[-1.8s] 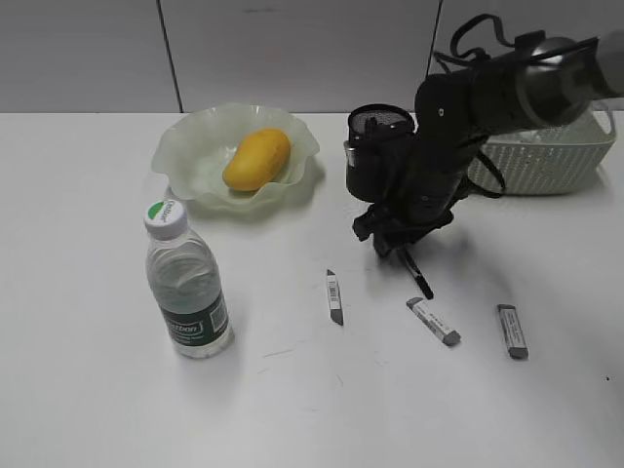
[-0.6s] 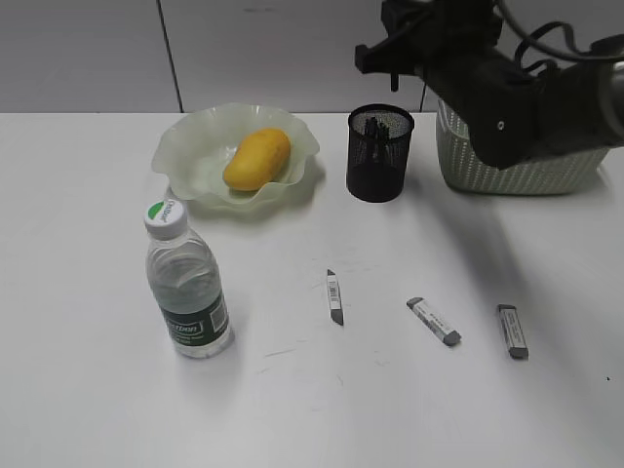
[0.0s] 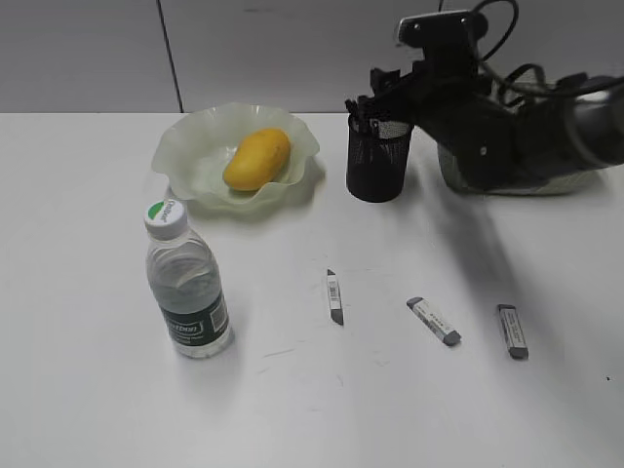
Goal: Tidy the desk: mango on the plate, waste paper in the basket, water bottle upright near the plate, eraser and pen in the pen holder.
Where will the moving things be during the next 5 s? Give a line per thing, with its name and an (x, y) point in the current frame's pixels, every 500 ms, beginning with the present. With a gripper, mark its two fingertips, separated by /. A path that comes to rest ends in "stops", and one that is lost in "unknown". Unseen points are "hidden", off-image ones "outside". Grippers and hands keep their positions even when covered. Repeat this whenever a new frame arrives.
robot's left gripper: outside outside outside (228, 12)/(255, 32) (358, 231)/(401, 250) (322, 272)/(357, 283) (329, 277)/(342, 282) (390, 176)/(397, 177) (392, 39)/(398, 41) (378, 61)/(401, 67) outside
robot's right gripper: (377, 78)/(414, 72) (482, 173)/(531, 156) outside stops

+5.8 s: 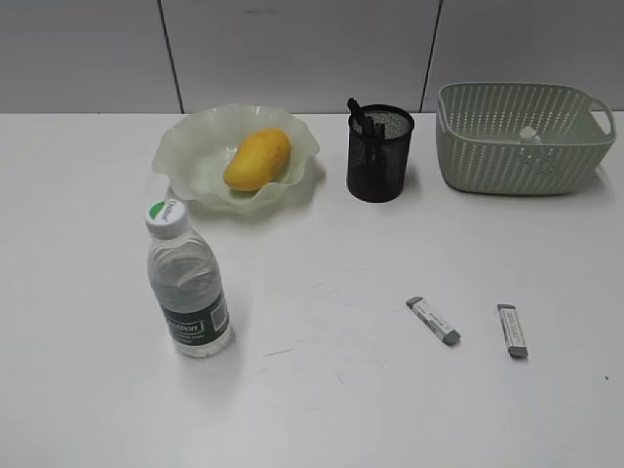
grey and white eraser: (512, 331) (512, 331) (512, 331) (512, 331) (523, 332) (452, 164) (392, 85) hidden hidden hidden hidden
robot's left gripper: outside outside outside outside outside outside outside outside outside (396, 146)/(433, 154) (401, 288)/(442, 284)
robot's right gripper: outside outside (594, 235)/outside (505, 311)/(550, 312) (509, 314)/(524, 315) (516, 37)/(532, 38) (383, 75)/(396, 74) (453, 69)/(499, 56) outside outside outside

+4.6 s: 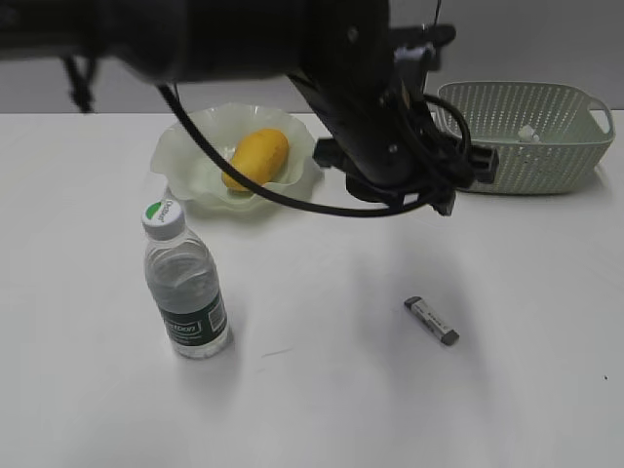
grey and white eraser: (433, 321) (433, 320) (431, 290) (430, 267) hidden hidden hidden hidden hidden hidden hidden
robot's left gripper: (403, 201)/(445, 206) (399, 311)/(439, 305) (428, 317)/(461, 310) (444, 168)/(458, 169) (405, 46)/(417, 46) (365, 72)/(395, 72) outside outside stops

